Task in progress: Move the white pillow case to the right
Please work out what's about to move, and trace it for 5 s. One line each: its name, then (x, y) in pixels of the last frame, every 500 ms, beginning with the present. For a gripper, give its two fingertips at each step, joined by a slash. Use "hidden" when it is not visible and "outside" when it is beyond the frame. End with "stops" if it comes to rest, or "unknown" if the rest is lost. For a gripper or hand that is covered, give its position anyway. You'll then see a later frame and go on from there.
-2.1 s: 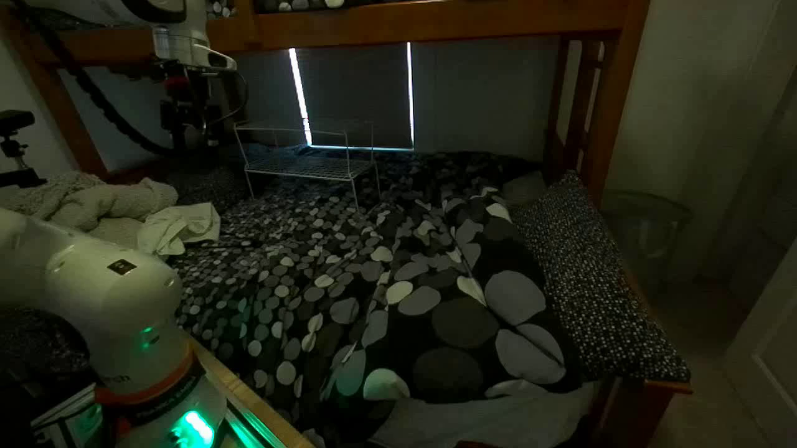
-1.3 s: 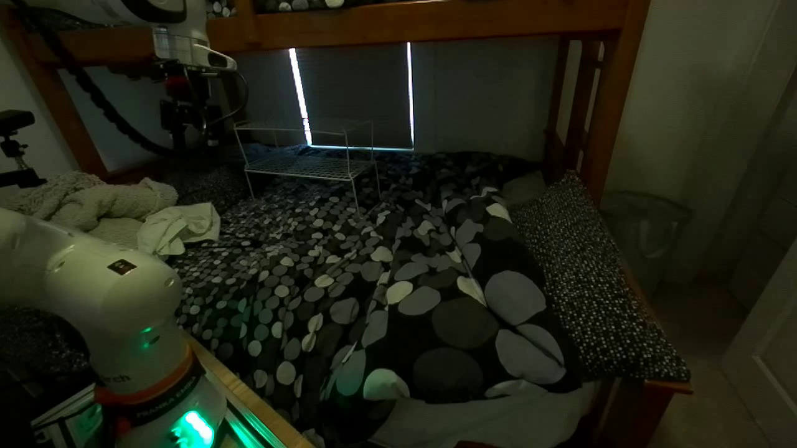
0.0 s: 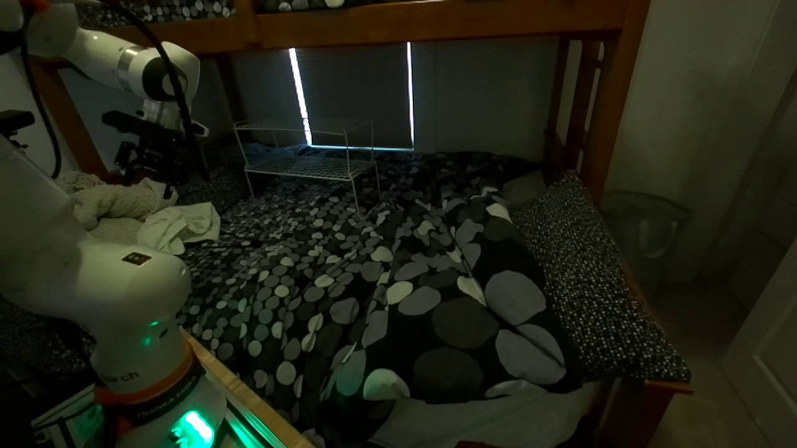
gripper: (169, 198)/(131, 187) (191, 197)/(157, 190) (206, 202)/(176, 194) (190, 210)/(161, 201) (190, 209)/(162, 200) (190, 217)/(163, 207) (189, 226)/(164, 215) (191, 227)/(169, 215) (182, 226)/(174, 220) (178, 221)/(177, 221) (193, 203)/(192, 202)

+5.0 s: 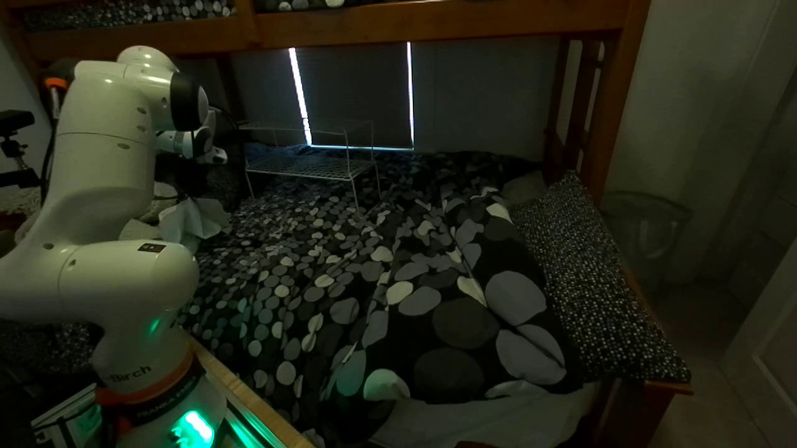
white pillow case: (191, 223) (226, 216) (247, 209) (251, 213) (283, 204) (341, 200) (373, 198) (400, 209) (411, 236) (413, 247) (413, 251)
gripper: (193, 203)/(192, 202) (218, 176)/(217, 175) (232, 159)/(231, 159) (233, 163)/(232, 163) (269, 154)/(269, 154) (324, 145)/(323, 144) (364, 145)/(364, 145) (402, 159)/(401, 159) (422, 200)/(422, 200) (398, 207)/(396, 201) (334, 179)/(324, 174)

